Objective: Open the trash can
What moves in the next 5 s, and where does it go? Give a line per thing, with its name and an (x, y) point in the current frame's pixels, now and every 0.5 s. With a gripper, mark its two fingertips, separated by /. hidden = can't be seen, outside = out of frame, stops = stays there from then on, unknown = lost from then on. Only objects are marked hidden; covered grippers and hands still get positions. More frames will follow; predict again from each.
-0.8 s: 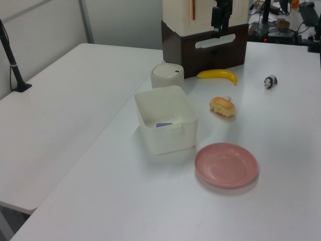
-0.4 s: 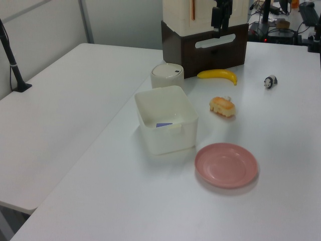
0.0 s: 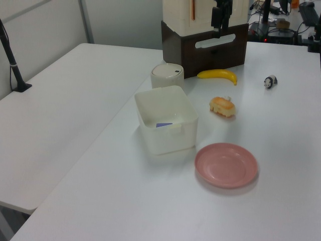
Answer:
gripper: (225, 30)/(217, 37) (224, 30)/(217, 37) (224, 30)/(217, 37) (224, 30)/(217, 38) (224, 30)/(217, 38) (224, 30)/(217, 38) (219, 35)/(215, 40) (197, 46)/(197, 46) (189, 62)/(189, 62) (175, 58)/(175, 58) (171, 63)/(171, 64)

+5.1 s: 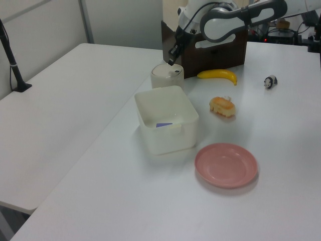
cream trash can lid: (167, 70) (167, 70) (167, 70) (167, 70) (167, 71) (165, 68) (159, 60) (157, 58) stops
gripper: (171, 64)/(171, 64) (176, 68)/(176, 68) (177, 69)/(177, 69) (177, 69)/(177, 69) (177, 70)/(177, 70) (176, 65)/(176, 65) (181, 41)/(181, 41) (212, 33)/(212, 33) (215, 34)/(210, 36) (218, 27)/(209, 31) (220, 21)/(210, 27)

